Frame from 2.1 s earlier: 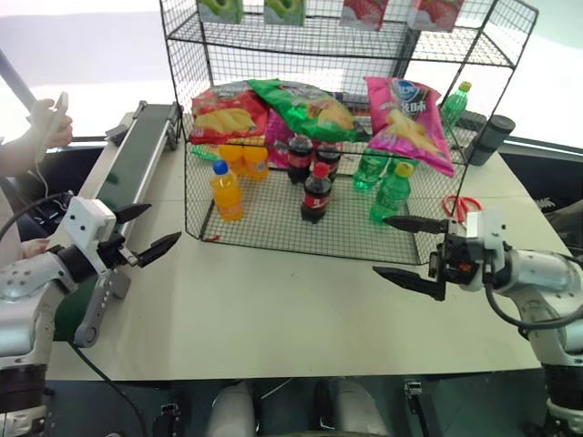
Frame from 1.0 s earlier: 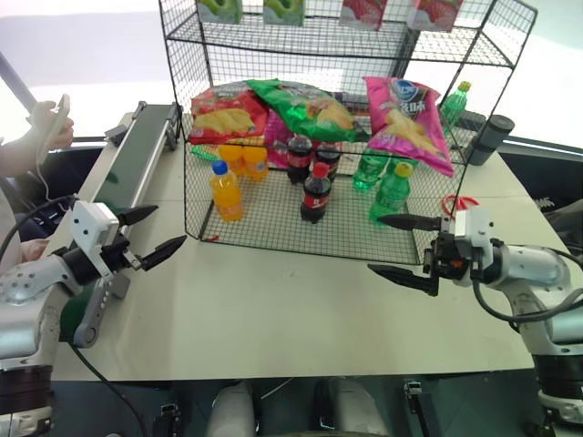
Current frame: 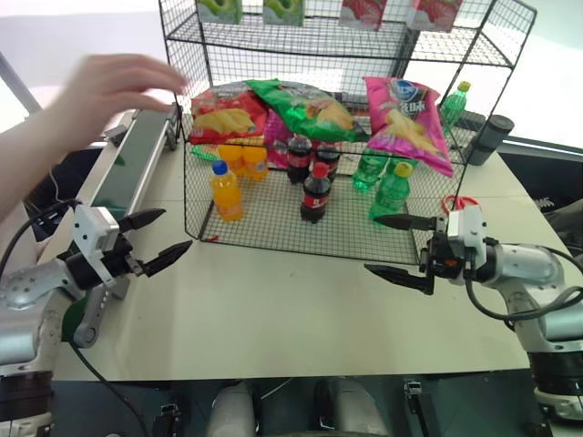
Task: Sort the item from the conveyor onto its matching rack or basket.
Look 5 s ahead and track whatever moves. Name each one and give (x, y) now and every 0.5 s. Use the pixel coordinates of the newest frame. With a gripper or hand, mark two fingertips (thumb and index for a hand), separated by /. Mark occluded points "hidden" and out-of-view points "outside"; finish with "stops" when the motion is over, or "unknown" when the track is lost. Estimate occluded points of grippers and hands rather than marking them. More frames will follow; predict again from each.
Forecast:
pink chip bag: (408, 123) (408, 123) (411, 126) (389, 129) (146, 114) (90, 118) (112, 128) (117, 138) (122, 149) (113, 173) (98, 201)
left gripper: (167, 210)/(193, 240) (169, 212)/(197, 241) (171, 211)/(199, 240) (178, 220)/(205, 249) (176, 227)/(206, 254) (169, 237)/(200, 264) (147, 242)/(183, 267) (120, 238)/(161, 264) (92, 234)/(138, 260) (0, 296)/(42, 310) (0, 302)/(47, 316)
right gripper: (373, 219)/(363, 265) (373, 219)/(364, 265) (373, 224)/(363, 268) (370, 225)/(360, 269) (365, 228)/(357, 272) (338, 232)/(332, 275) (325, 230)/(320, 272) (322, 230)/(317, 272) (319, 229)/(314, 272) (308, 233)/(305, 277) (301, 233)/(300, 278)
hand on the left: outside (93, 106)/(87, 118) (94, 106)/(87, 118) (92, 104)/(85, 116) (76, 98)/(73, 111) (20, 96)/(40, 112) (22, 94)/(43, 110) (26, 89)/(47, 106) (30, 85)/(51, 102) (36, 91)/(55, 109) (35, 93)/(54, 111)
hand on the right: (172, 109)/(187, 84) (381, 86)/(386, 68) (392, 94)/(406, 72) (388, 103)/(408, 92) (146, 55)/(162, 36) (58, 93)/(59, 77) (71, 130)/(85, 125) (57, 170)/(71, 169) (42, 210)/(57, 213) (29, 248)/(41, 248) (27, 248)/(39, 248)

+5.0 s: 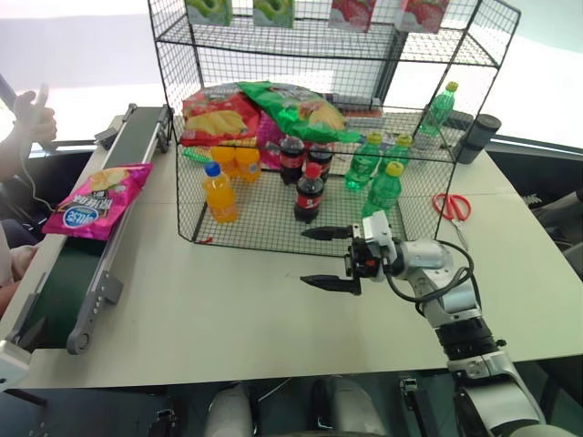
pink chip bag: (98, 201) (83, 234) (68, 258) (60, 256) (68, 223) (117, 219) (200, 242) (273, 246) (281, 246) (288, 244) (312, 231)
left gripper: (0, 302)/(47, 316) (12, 279)/(56, 306) (36, 281)/(61, 298) (51, 265)/(62, 274) (54, 215)/(63, 228) (101, 196)/(103, 209) (186, 214)/(181, 222) (258, 218)/(251, 223) (266, 215)/(259, 221) (263, 215)/(256, 214) (251, 231)/(247, 207)
right gripper: (301, 233)/(300, 278) (295, 232)/(294, 277) (296, 232)/(295, 276) (298, 230)/(296, 275) (300, 229)/(297, 273) (305, 230)/(302, 273) (315, 237)/(313, 277) (324, 247)/(327, 283) (320, 266)/(314, 306) (320, 276)/(311, 301) (331, 265)/(328, 274)

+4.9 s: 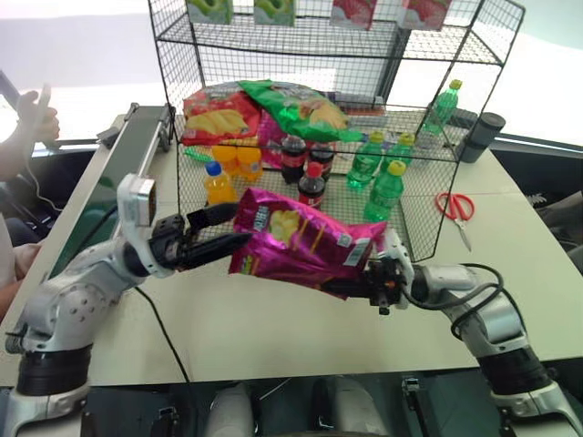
pink chip bag: (304, 242) (345, 189) (386, 135) (406, 102) (401, 104) (398, 104) (388, 105) (383, 108) (404, 115) (407, 115) (405, 124)
left gripper: (252, 235)/(246, 206) (246, 216)/(253, 212) (240, 197)/(259, 219) (239, 185)/(267, 222) (243, 181)/(273, 216) (246, 178)/(278, 214) (251, 182)/(282, 218) (253, 184)/(284, 219) (254, 182)/(286, 218) (257, 184)/(288, 219) (259, 186)/(291, 221)
right gripper: (322, 278)/(320, 287) (367, 212)/(363, 222) (412, 147)/(406, 157) (432, 106)/(424, 116) (419, 109)/(412, 117) (419, 106)/(401, 119) (427, 103)/(380, 126) (406, 118)/(388, 129) (415, 126)/(407, 133) (424, 124)/(414, 131) (428, 118)/(387, 157)

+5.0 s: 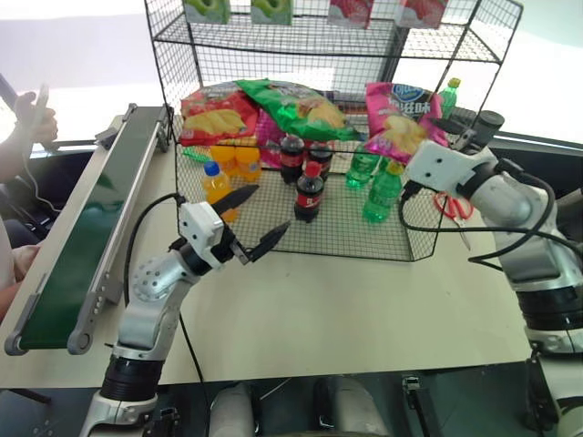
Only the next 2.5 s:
left gripper: (259, 186)/(291, 221) (260, 186)/(291, 222) (261, 185)/(292, 222) (259, 185)/(290, 221) (234, 193)/(263, 228) (156, 202)/(187, 229)
right gripper: (428, 118)/(387, 157) (410, 132)/(393, 151) (403, 141)/(400, 149) (412, 129)/(401, 147) (439, 122)/(398, 170) (451, 210)/(423, 248)

